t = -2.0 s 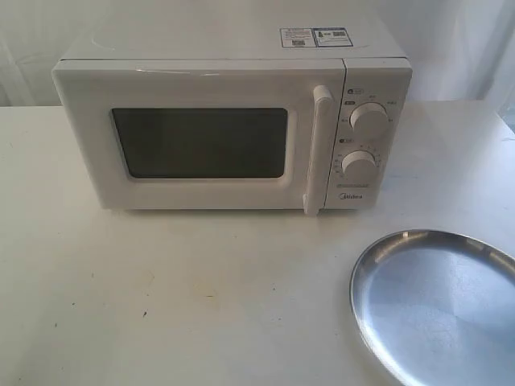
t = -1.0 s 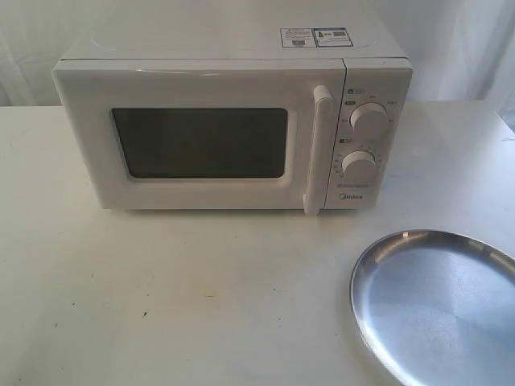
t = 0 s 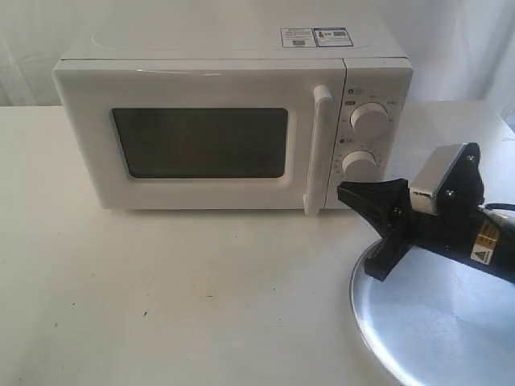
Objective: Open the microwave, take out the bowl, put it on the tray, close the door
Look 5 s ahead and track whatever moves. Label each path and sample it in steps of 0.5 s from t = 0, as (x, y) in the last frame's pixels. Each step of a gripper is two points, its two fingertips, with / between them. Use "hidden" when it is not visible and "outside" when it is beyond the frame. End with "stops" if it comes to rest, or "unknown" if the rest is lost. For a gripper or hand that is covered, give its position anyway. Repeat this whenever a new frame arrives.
robot's right gripper: (339, 189)/(339, 189) (337, 163)/(337, 163) (329, 173)/(345, 151) (297, 167)/(310, 149) (297, 168)/(310, 150) (309, 187)/(325, 168) (325, 166)/(325, 166) (332, 160)/(332, 160) (323, 175)/(343, 154) (308, 166)/(324, 148) (293, 173)/(305, 157)

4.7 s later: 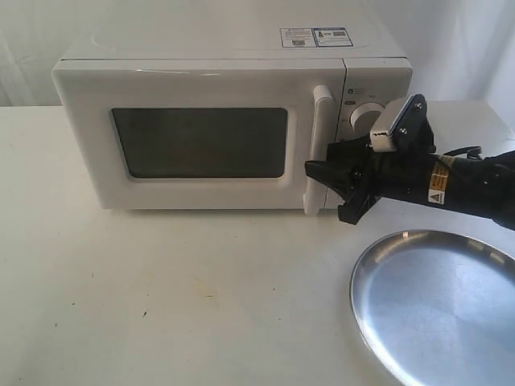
white microwave door: (202, 137) (199, 137) (198, 148) (199, 167) (195, 176) (192, 179) (146, 214) (74, 235) (47, 233) stops
cream bowl: hidden hidden hidden hidden hidden hidden (212, 141) (212, 141) (212, 141) (212, 141) (201, 143)
robot's right gripper: (302, 169)/(315, 152) (291, 174)/(302, 158) (279, 197)/(281, 188) (281, 230)/(283, 220) (317, 227)/(327, 204) (359, 143)/(359, 143) (280, 198)/(280, 198) (265, 178)/(265, 178) (207, 163)/(219, 139) (202, 178)/(215, 141) (211, 164)/(212, 160)

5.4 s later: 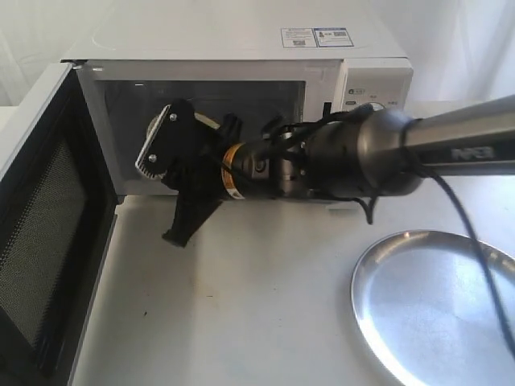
white microwave door: (47, 233) (47, 233) (47, 233) (47, 233) (47, 233) (47, 233) (47, 233) (52, 234) (100, 207) (189, 148) (200, 144)
cream bowl: (190, 145) (262, 219) hidden hidden (469, 314) stops
robot's right gripper: (168, 183)/(169, 180) (376, 314)/(380, 311) (415, 332)/(438, 319) (237, 171)/(237, 171) outside outside outside outside outside (184, 29)/(184, 29) (252, 156)/(252, 156)

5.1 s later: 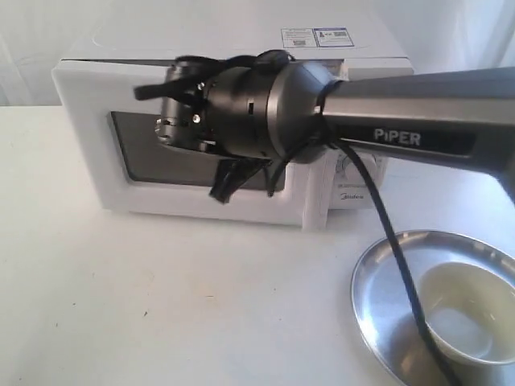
robot's right gripper: (271, 143)/(271, 143) (217, 135)/(217, 135) (129, 105)/(129, 105) (210, 181)/(210, 181) (270, 171)/(270, 171) outside outside outside outside outside outside

